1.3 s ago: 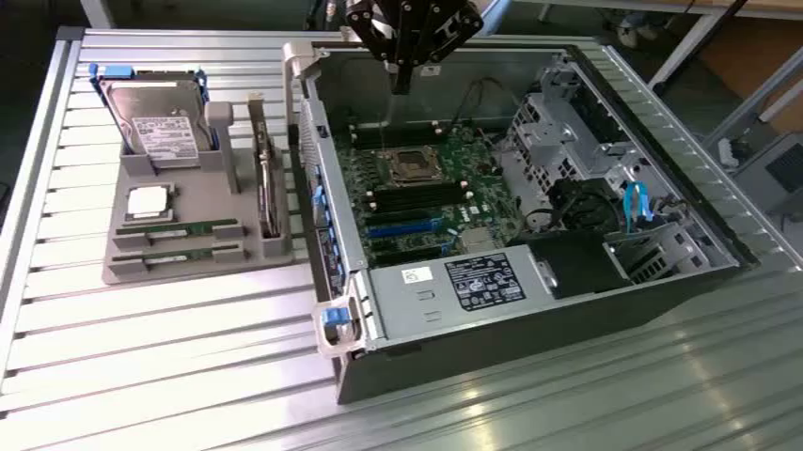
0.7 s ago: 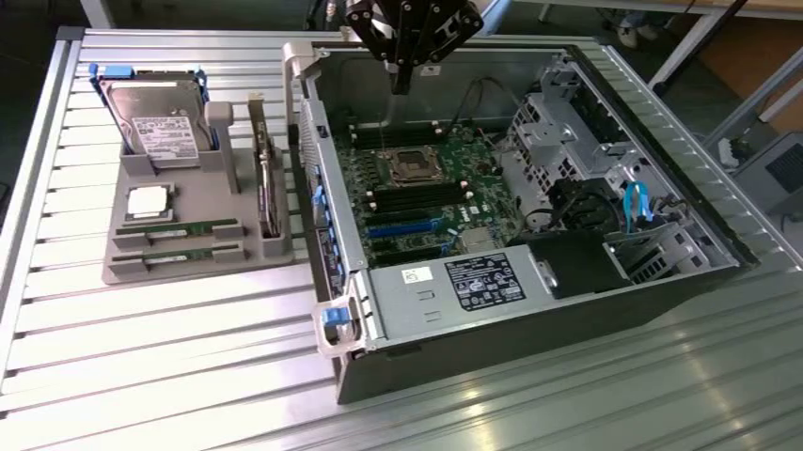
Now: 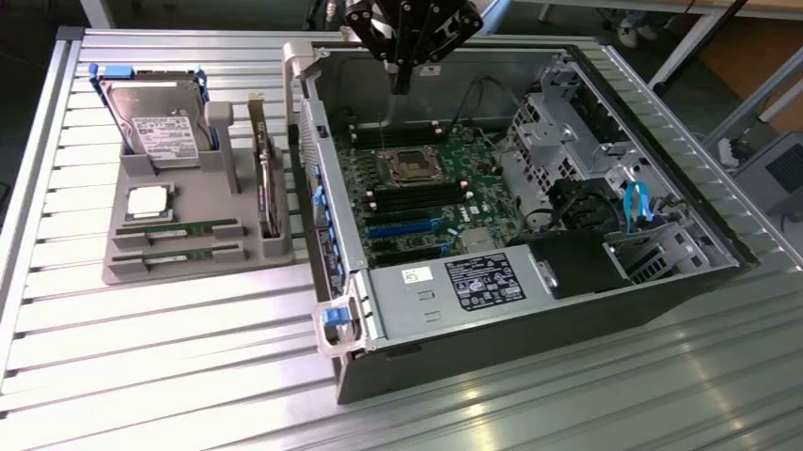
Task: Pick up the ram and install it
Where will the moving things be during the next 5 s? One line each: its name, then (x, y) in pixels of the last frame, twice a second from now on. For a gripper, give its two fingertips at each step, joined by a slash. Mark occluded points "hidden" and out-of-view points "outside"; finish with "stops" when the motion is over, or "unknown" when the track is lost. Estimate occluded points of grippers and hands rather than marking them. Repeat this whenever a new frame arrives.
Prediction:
gripper: (399, 89)/(399, 89) (387, 90)/(387, 90) (361, 90)/(361, 90) (333, 91)/(333, 91) (304, 92)/(304, 92) (264, 93)/(264, 93) (240, 94)/(240, 94) (205, 95)/(205, 95) (169, 96)/(169, 96) (133, 97)/(133, 97) (130, 99)/(130, 99)

